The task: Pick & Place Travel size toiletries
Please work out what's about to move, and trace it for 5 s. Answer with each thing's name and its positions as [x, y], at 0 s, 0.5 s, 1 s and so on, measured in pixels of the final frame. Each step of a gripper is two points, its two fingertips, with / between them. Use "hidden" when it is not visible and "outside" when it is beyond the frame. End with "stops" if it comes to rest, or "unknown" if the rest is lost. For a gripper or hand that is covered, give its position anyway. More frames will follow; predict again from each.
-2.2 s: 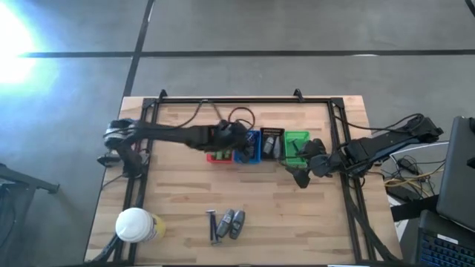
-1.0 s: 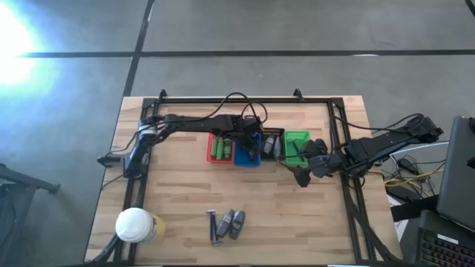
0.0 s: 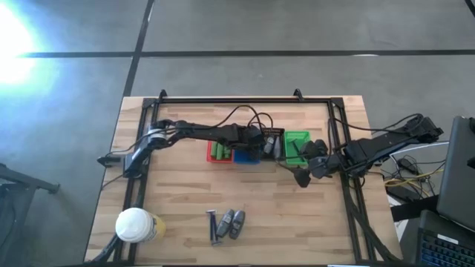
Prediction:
robot's left gripper: [247, 141]/[251, 145] [246, 142]/[248, 143] [244, 141]/[250, 145] [228, 177]/[225, 188] [212, 228]/[203, 234] [215, 231]/[208, 235] [212, 231]/[207, 236] [214, 225]/[212, 227] [207, 218]/[206, 219] [214, 199]/[214, 201] [247, 140]/[248, 141]
robot's right gripper: [289, 169]/[298, 156] [290, 169]/[298, 156] [290, 168]/[298, 156] [290, 169]/[298, 156] [290, 170]/[298, 156] [290, 170]/[298, 156] [290, 170]/[298, 156] [290, 170]/[299, 157] [290, 170]/[299, 157] [290, 173]/[299, 161] [274, 171]/[279, 158]

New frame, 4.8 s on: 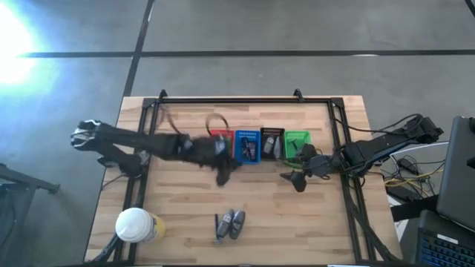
dark blue razor: hidden [249, 148] [259, 152] [262, 153] [265, 155] [272, 154] [284, 150] [293, 146] [295, 144] [296, 145] [297, 148]
robot's left gripper: [239, 163]/[240, 165] [255, 135]/[255, 136] [268, 141]/[268, 142] [269, 143]/[269, 144] [271, 146]/[271, 147] [271, 148]/[271, 150] [262, 154]/[265, 160] [248, 152]/[251, 161] [238, 151]/[241, 161] [232, 152]/[235, 163] [215, 160]/[220, 169]
robot's right gripper: [281, 175]/[288, 162] [270, 156]/[274, 142] [264, 158]/[268, 145] [265, 157]/[268, 145] [265, 156]/[268, 147] [266, 154]/[267, 153] [276, 152]/[276, 152] [297, 145]/[298, 145] [299, 141]/[299, 141] [298, 151]/[299, 151] [293, 148]/[300, 146]

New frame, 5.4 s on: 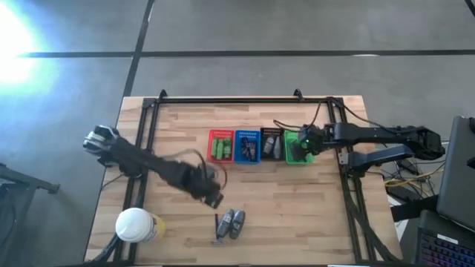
dark blue razor: [217, 230] [218, 230] [217, 229] [216, 217] [231, 180] [260, 145] [290, 130] [320, 114] [320, 113] hidden [320, 113]
robot's left gripper: [205, 191]/[214, 197] [213, 220]/[223, 223] [214, 220]/[218, 222] [218, 209]/[219, 210] [231, 174]/[231, 174] [266, 133]/[266, 133] [286, 141]/[286, 142] [285, 129]/[285, 129] [272, 131]/[272, 131] [245, 131]/[248, 136] [233, 135]/[236, 139]
robot's right gripper: [296, 153]/[307, 149] [297, 155]/[308, 150] [299, 155]/[308, 150] [298, 155]/[306, 150] [298, 152]/[305, 147] [303, 131]/[309, 128] [305, 135]/[312, 133] [291, 138]/[298, 135] [297, 144]/[307, 141] [304, 126]/[315, 121] [314, 115]/[323, 107]

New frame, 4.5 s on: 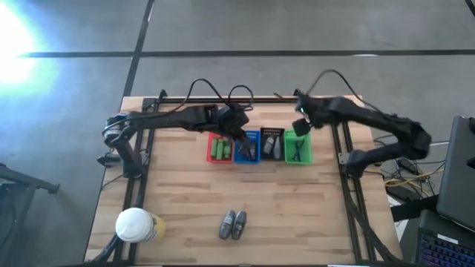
dark blue razor: hidden [320, 113] [320, 113] [321, 113] [317, 111] [308, 109] [298, 134] [298, 148] [295, 150] stops
robot's left gripper: [245, 131]/[248, 136] [233, 135]/[236, 139] [230, 134]/[233, 139] [230, 133]/[233, 138] [229, 133]/[232, 137] [230, 133]/[232, 137] [231, 131]/[234, 136] [231, 133]/[234, 138] [223, 149]/[225, 154] [215, 182]/[223, 188] [224, 215]/[233, 222]
robot's right gripper: [304, 126]/[315, 121] [314, 115]/[323, 107] [315, 118]/[322, 110] [317, 120]/[322, 114] [320, 115]/[321, 114] [306, 109]/[306, 109] [295, 133]/[295, 132] [295, 145]/[298, 145] [291, 151]/[300, 148] [291, 163]/[305, 156] [293, 172]/[305, 162]

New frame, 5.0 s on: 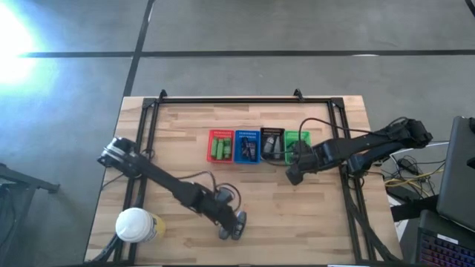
grey travel deodorant: [227, 224] hidden hidden [248, 180] [253, 176] [256, 173] [257, 172] [267, 154] [270, 145] [270, 139] [270, 139]
robot's left gripper: [224, 215]/[233, 222] [222, 221]/[231, 231] [223, 213]/[227, 222] [236, 184]/[240, 195] [251, 168]/[254, 179] [255, 165]/[258, 177] [252, 160]/[255, 173] [242, 155]/[247, 174] [222, 167]/[229, 183] [222, 188]/[228, 199] [230, 204]/[240, 216]
robot's right gripper: [293, 172]/[305, 162] [294, 173]/[307, 163] [290, 176]/[301, 167] [269, 183]/[276, 176] [257, 174]/[262, 169] [253, 172]/[258, 169] [256, 173]/[258, 171] [262, 166]/[265, 164] [278, 141]/[282, 139] [270, 147]/[280, 141] [282, 150]/[296, 142]

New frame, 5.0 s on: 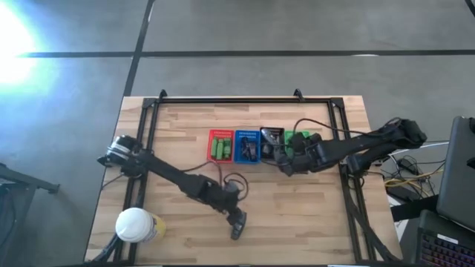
grey travel deodorant: [239, 225] hidden hidden hidden hidden [255, 190] [257, 183] [260, 176] [262, 171] [264, 167] [280, 144]
robot's left gripper: [230, 204]/[240, 216] [232, 219]/[244, 232] [225, 224]/[237, 237] [233, 221]/[238, 229] [244, 201]/[248, 210] [250, 181]/[253, 190] [250, 175]/[253, 184] [255, 172]/[258, 181] [258, 168]/[261, 177] [256, 166]/[261, 179] [238, 167]/[247, 183]
robot's right gripper: [282, 150]/[296, 142] [284, 154]/[298, 145] [284, 154]/[297, 145] [285, 165]/[296, 156] [267, 193]/[271, 187] [261, 186]/[265, 181] [267, 173]/[274, 168] [265, 177]/[271, 172] [264, 176]/[267, 173] [264, 171]/[266, 168] [279, 145]/[284, 143]

